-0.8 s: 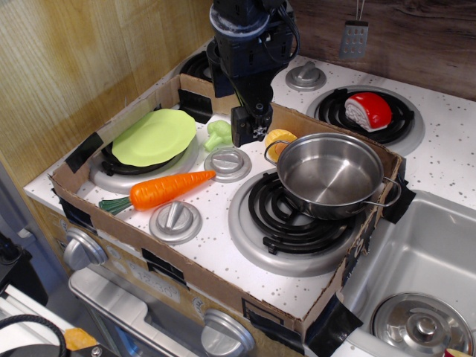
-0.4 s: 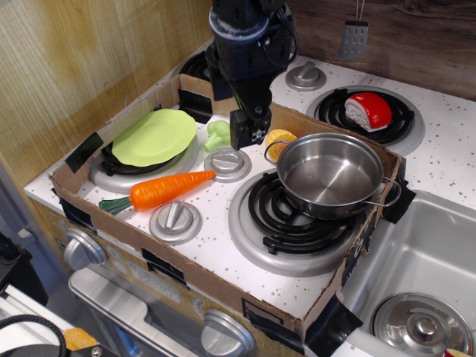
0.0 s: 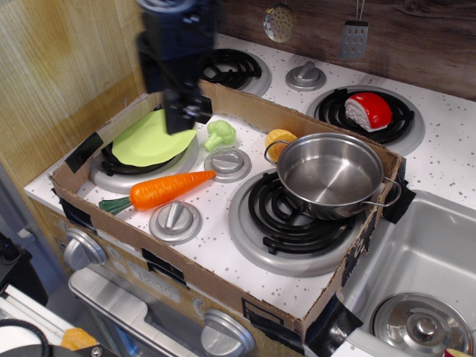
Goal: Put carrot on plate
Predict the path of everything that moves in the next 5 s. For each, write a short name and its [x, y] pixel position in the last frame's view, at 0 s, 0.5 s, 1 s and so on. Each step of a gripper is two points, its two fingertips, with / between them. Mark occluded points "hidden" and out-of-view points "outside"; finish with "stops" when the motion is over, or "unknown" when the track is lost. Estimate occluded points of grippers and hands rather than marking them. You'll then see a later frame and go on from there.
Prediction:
orange toy carrot: [158, 191] [158, 191] [158, 191] [158, 191] [158, 191] [158, 191] [158, 191] [154, 183] [142, 132] [139, 105] [140, 108]
black robot gripper: [178, 132]/[155, 91] [130, 145]/[104, 107] [117, 168]/[90, 140] [122, 197]/[96, 176] [131, 209]/[106, 186] [138, 217]/[113, 192] [133, 221]/[113, 198] [122, 215]/[109, 194] [107, 163]/[94, 145] [105, 134]/[92, 118] [112, 135]/[98, 118]

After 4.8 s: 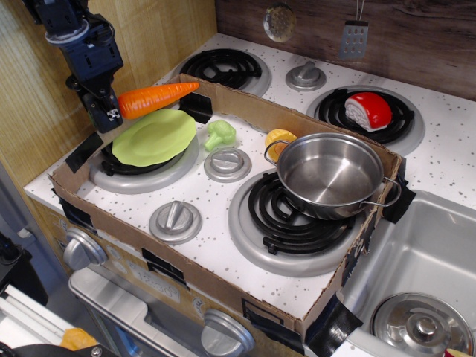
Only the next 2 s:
orange toy carrot: [141, 102] [139, 116] [138, 125] stops
black robot gripper: [109, 130]/[96, 114] [117, 142]/[100, 124] [122, 139]/[100, 116] [121, 111]/[93, 80] [121, 89]/[90, 56]

